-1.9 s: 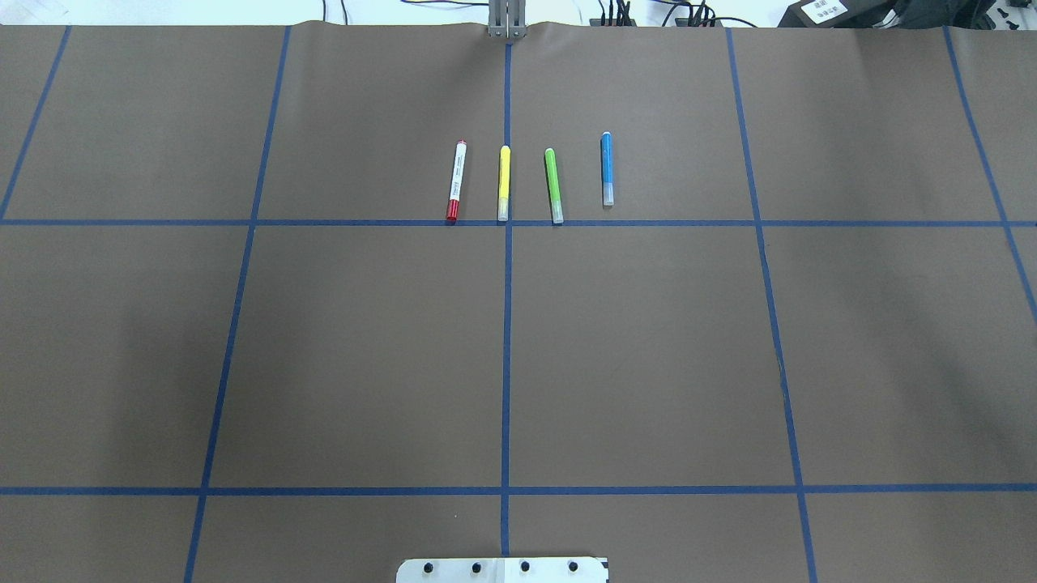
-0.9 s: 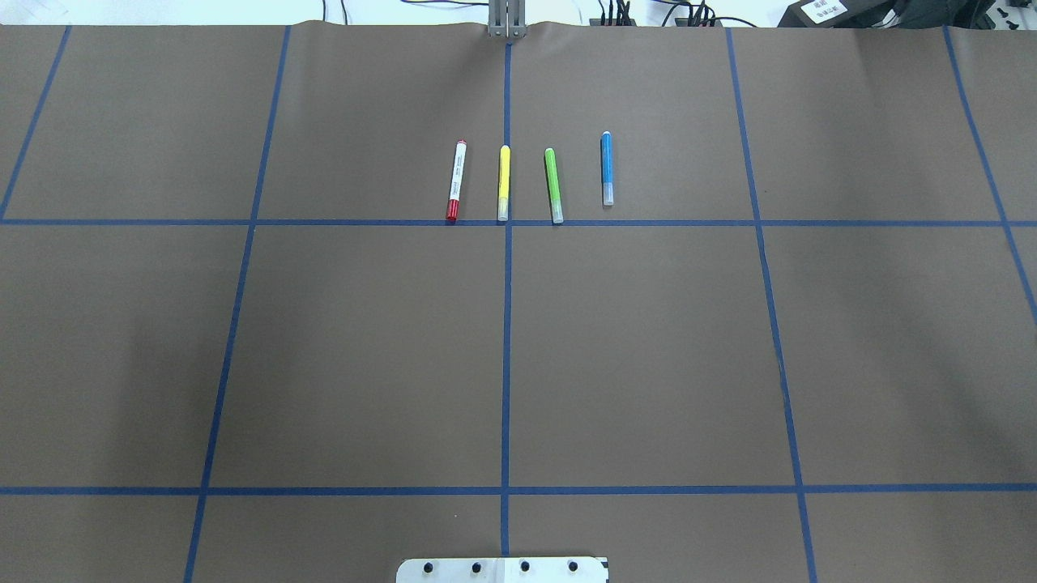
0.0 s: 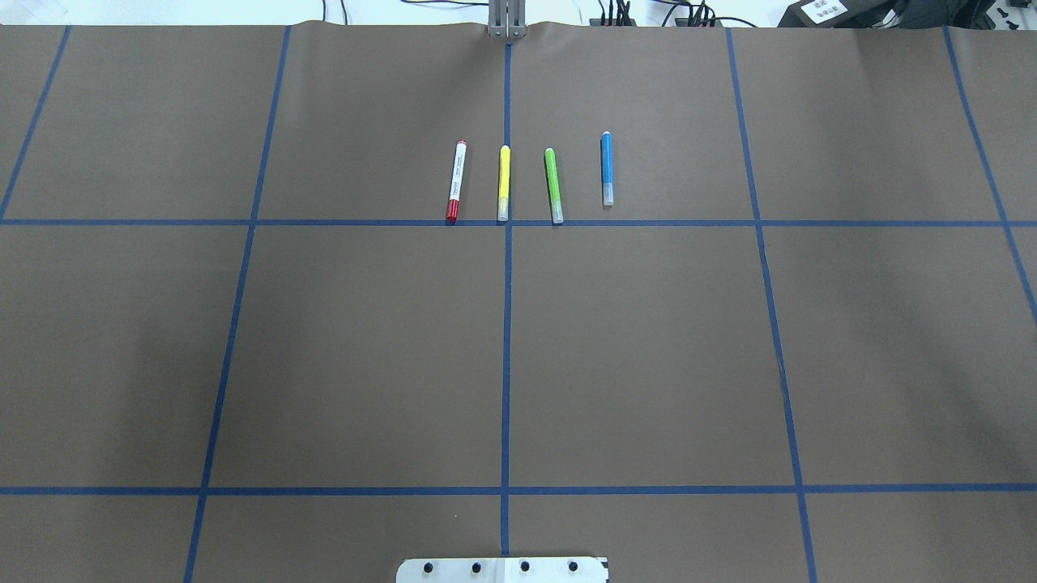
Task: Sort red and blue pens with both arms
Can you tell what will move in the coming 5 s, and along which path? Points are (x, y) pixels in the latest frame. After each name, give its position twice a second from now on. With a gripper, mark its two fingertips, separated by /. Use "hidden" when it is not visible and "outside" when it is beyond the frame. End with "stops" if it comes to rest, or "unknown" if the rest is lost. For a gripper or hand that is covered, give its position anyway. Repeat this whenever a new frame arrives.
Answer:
robot's left gripper: outside outside outside/(13, 180) (149, 162)/(206, 170) (289, 147)/(344, 158) (380, 129)/(430, 140) (422, 130)/(468, 139) (438, 148)/(480, 156) (442, 153)/(478, 160) (444, 155)/(473, 161) (451, 157)/(467, 160)
robot's right gripper: outside outside outside (1012, 228)/outside (984, 220)/outside (976, 217)/outside (975, 220)/outside (972, 227)/outside stops

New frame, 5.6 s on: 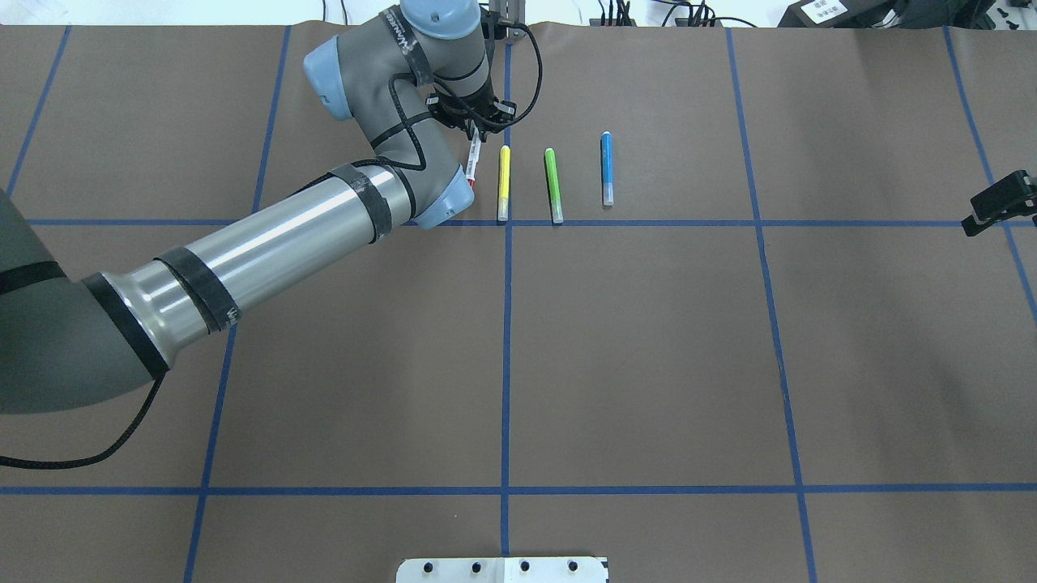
white marker with red cap: (473, 157) (435, 142) (322, 134) hidden hidden hidden hidden hidden hidden hidden hidden
robot's left gripper: (474, 137)/(483, 138) (444, 110)/(454, 110) (305, 97)/(315, 97) (108, 115)/(120, 115) outside outside outside outside outside outside outside
robot's right gripper: (969, 231)/(1034, 228) (954, 216)/(1018, 213) (868, 190)/(931, 191) (839, 187)/(903, 188) stops

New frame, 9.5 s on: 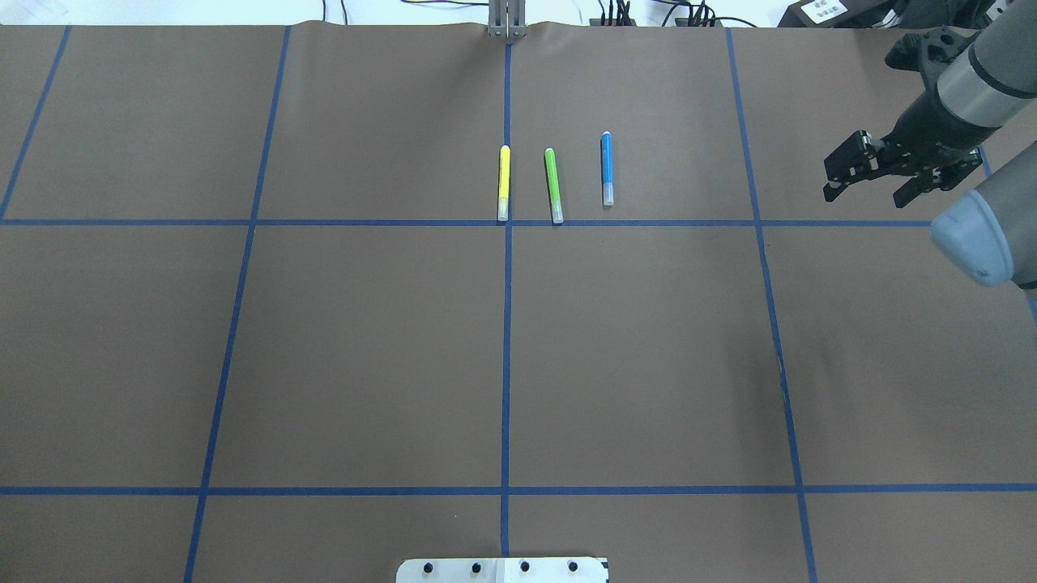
blue pen: (608, 168) (608, 168) (608, 168) (608, 168) (608, 168) (608, 168) (608, 168) (608, 168) (608, 168) (608, 167) (616, 146)
robot's right gripper: (827, 198)/(892, 204) (827, 198)/(892, 204) (828, 199)/(892, 205) (827, 199)/(892, 205) (794, 179)/(857, 184) (726, 141)/(784, 148) (643, 131)/(697, 140) (600, 138)/(652, 148) (591, 154)/(635, 162) (588, 160)/(619, 165) (603, 155)/(612, 156)

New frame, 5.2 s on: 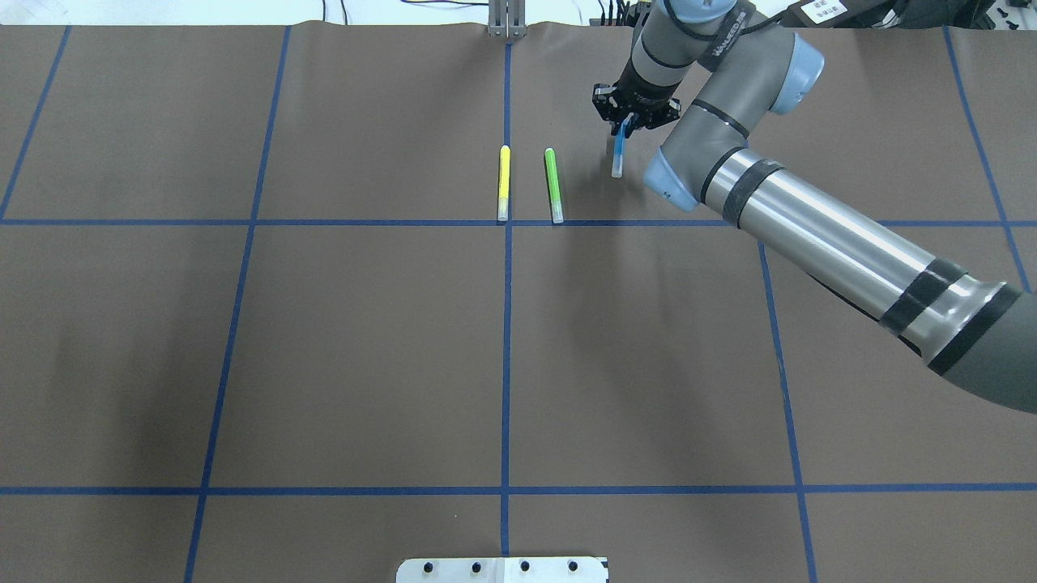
blue pen: (619, 139) (729, 124) (864, 129) (977, 177) hidden hidden hidden hidden hidden hidden hidden
robot's left gripper: outside outside outside outside outside/(2, 206) stops
robot's right gripper: (614, 138)/(623, 139) (719, 119)/(728, 121) (857, 121)/(866, 123) (968, 168)/(978, 170) outside outside outside outside outside outside outside

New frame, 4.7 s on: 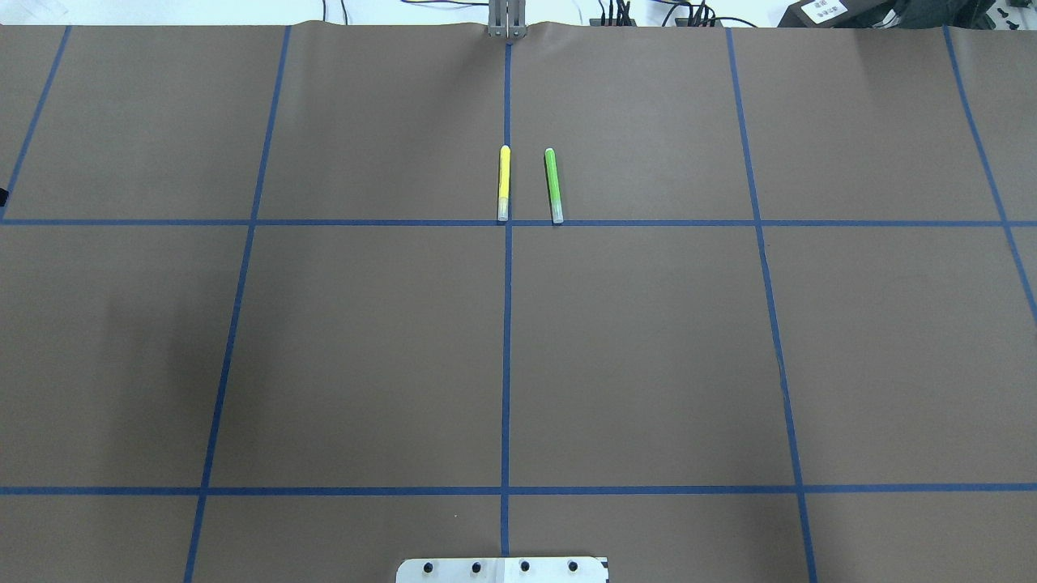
robot's left gripper: outside/(6, 202) outside/(5, 200) outside/(4, 200) outside/(4, 199) outside/(5, 199) outside/(5, 198) outside/(5, 198) outside/(6, 196) outside outside outside

